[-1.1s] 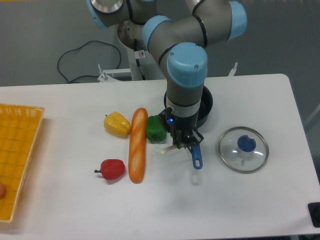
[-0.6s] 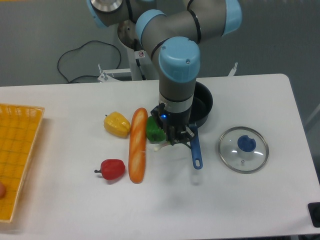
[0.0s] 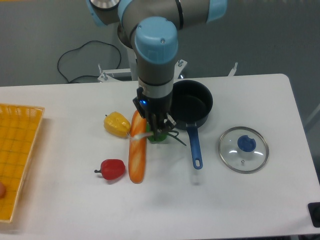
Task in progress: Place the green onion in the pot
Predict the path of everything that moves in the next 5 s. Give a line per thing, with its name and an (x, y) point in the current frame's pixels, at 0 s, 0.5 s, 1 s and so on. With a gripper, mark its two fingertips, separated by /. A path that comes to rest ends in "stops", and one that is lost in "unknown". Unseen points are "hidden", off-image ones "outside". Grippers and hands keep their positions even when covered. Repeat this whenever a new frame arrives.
green onion: (159, 136) (151, 121) (162, 112) (176, 104) (183, 103) (186, 105) (183, 107) (177, 111) (170, 120) stops
gripper: (161, 134)/(155, 130) (152, 121)/(146, 117) (159, 108)/(154, 103) (172, 98)/(167, 93) (182, 99)/(178, 93) (185, 103)/(181, 97) (184, 106)/(180, 101) (179, 107)/(175, 102) (179, 109)/(174, 103) (182, 113)/(172, 99) (193, 118)/(176, 96)

